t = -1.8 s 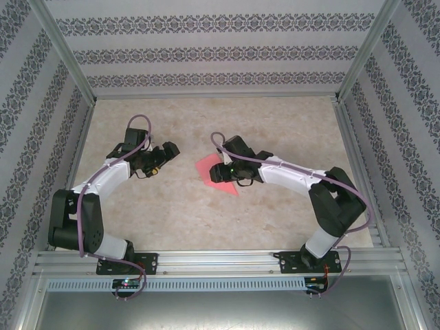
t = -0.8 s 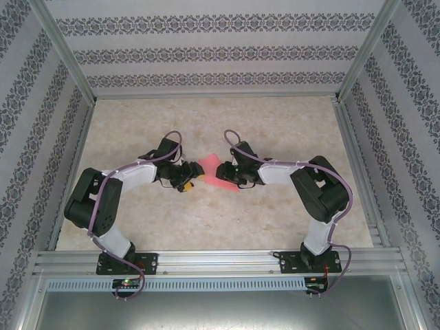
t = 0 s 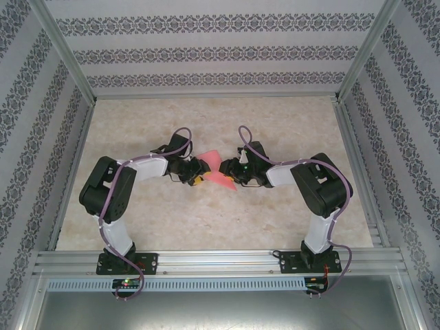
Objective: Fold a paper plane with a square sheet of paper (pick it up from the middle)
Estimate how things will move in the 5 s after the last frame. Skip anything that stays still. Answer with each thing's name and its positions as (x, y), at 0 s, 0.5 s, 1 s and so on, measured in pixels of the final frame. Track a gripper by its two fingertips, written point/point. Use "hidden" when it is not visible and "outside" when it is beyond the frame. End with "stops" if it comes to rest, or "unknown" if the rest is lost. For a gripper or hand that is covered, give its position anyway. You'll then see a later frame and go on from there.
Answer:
pink paper sheet: (214, 169) (214, 169) (217, 169) (219, 168) (219, 168) (218, 168) (215, 169) (211, 172) (206, 173) (201, 174) (199, 174)
robot's left gripper: (203, 180)/(210, 174) (206, 175)/(210, 170) (211, 171)/(214, 167) (212, 172)/(212, 171) (211, 172)/(212, 171) (211, 172)/(211, 171) (211, 171)/(212, 170) (202, 167)/(206, 163) (187, 169)/(194, 161) (191, 174)/(195, 169) (198, 175)/(201, 171)
robot's right gripper: (219, 171)/(225, 175) (219, 170)/(225, 175) (219, 171)/(225, 175) (220, 170)/(233, 170) (220, 184)/(231, 174) (218, 187)/(226, 176) (218, 182)/(222, 176) (221, 179)/(222, 179) (214, 179)/(214, 179) (206, 180)/(206, 180) (205, 181)/(205, 181)

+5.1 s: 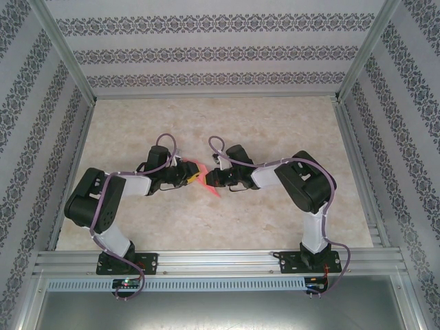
robot's right gripper: (205, 181)/(205, 181) (204, 182)/(204, 182) (204, 183)/(204, 183) (204, 183)/(206, 183) (206, 187)/(208, 187) (208, 187)/(208, 187) (208, 187)/(208, 187) (207, 187)/(209, 187) (210, 189)/(211, 189) (211, 192)/(212, 192) (213, 193)/(215, 193)

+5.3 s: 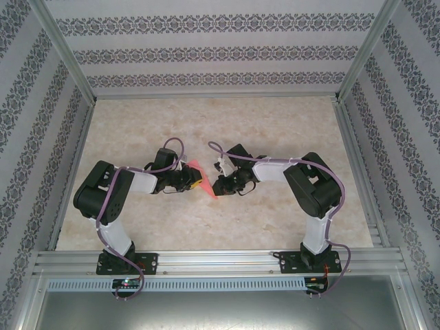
robot's right gripper: (214, 194)/(215, 194) (213, 192)/(216, 192) (207, 188)/(207, 188) (207, 190)/(207, 190) (209, 192)/(209, 192) (215, 199)/(215, 199) (215, 193)/(215, 193) (203, 186)/(203, 186) (207, 192)/(207, 192) (217, 202)/(217, 202) (205, 188)/(205, 188)

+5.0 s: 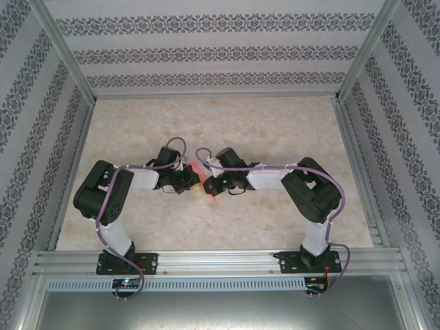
robot's left gripper: (200, 183)/(201, 183) (200, 183)/(201, 183) (201, 184)/(201, 183) (201, 183)/(201, 183) (198, 181)/(202, 179) (196, 176)/(199, 175) (192, 174)/(195, 173) (170, 163)/(172, 162) (197, 170)/(197, 170) (199, 177)/(200, 177) (183, 169)/(183, 169)
robot's right gripper: (204, 189)/(204, 189) (203, 190)/(203, 190) (216, 203)/(216, 203) (205, 187)/(205, 187) (207, 190)/(207, 190) stops

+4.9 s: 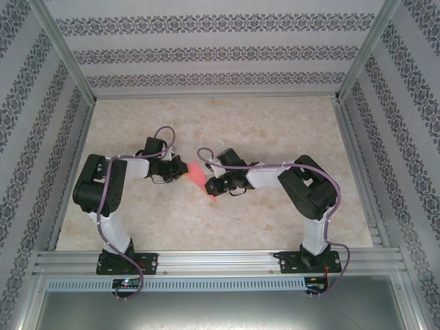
robot's left gripper: (188, 172)/(189, 172) (175, 162)/(175, 162) (192, 169)/(192, 169) (192, 173)/(192, 173) (192, 173)/(192, 172) (192, 173)/(192, 173) (193, 173)/(193, 173) (190, 172)/(193, 170) (183, 168)/(204, 165) (190, 173)/(207, 174) (189, 175)/(202, 174)
robot's right gripper: (208, 191)/(208, 191) (208, 191)/(208, 191) (208, 191)/(208, 191) (203, 184)/(203, 184) (197, 182)/(197, 182) (196, 182)/(196, 182) (211, 197)/(211, 197) (224, 195)/(225, 194) (230, 171)/(249, 172) (242, 166)/(261, 170) (240, 170)/(257, 174)

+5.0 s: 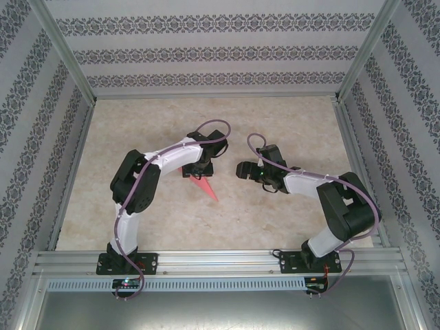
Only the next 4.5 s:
pink paper sheet: (198, 177) (198, 179) (198, 179) (200, 177) (209, 177) (217, 176) stops
robot's left gripper: (189, 175)/(202, 174) (189, 178)/(203, 177) (191, 179)/(197, 178) (201, 168)/(202, 168) (219, 164)/(220, 164) (209, 177)/(209, 177) stops
robot's right gripper: (240, 170)/(257, 174) (238, 170)/(255, 173) (238, 170)/(255, 173) (239, 163)/(255, 167) (239, 160)/(254, 164) (222, 169)/(231, 170) (214, 181)/(225, 180) (211, 183)/(227, 180) (210, 187)/(221, 186) (209, 188)/(220, 189)

